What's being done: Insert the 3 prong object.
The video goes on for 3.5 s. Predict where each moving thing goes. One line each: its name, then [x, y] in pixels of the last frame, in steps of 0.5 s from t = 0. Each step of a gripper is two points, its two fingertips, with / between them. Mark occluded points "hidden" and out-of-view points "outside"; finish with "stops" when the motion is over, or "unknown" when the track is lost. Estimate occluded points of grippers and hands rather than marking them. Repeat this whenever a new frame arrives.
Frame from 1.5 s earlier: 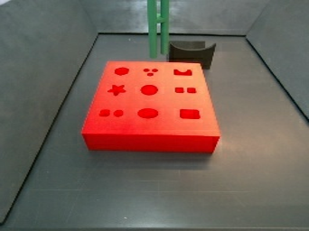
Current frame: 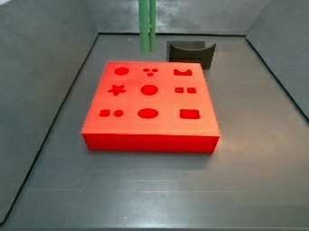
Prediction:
green three-prong peg: [147, 15] [149, 20] [150, 24] [150, 29] [152, 31] [153, 35] [152, 40] [151, 47]
gripper: outside outside outside/[141, 2] [158, 8]/[141, 11] [161, 10]/[143, 13] [161, 14]/[144, 17] [162, 22]/[145, 25] [160, 30]/[143, 33]

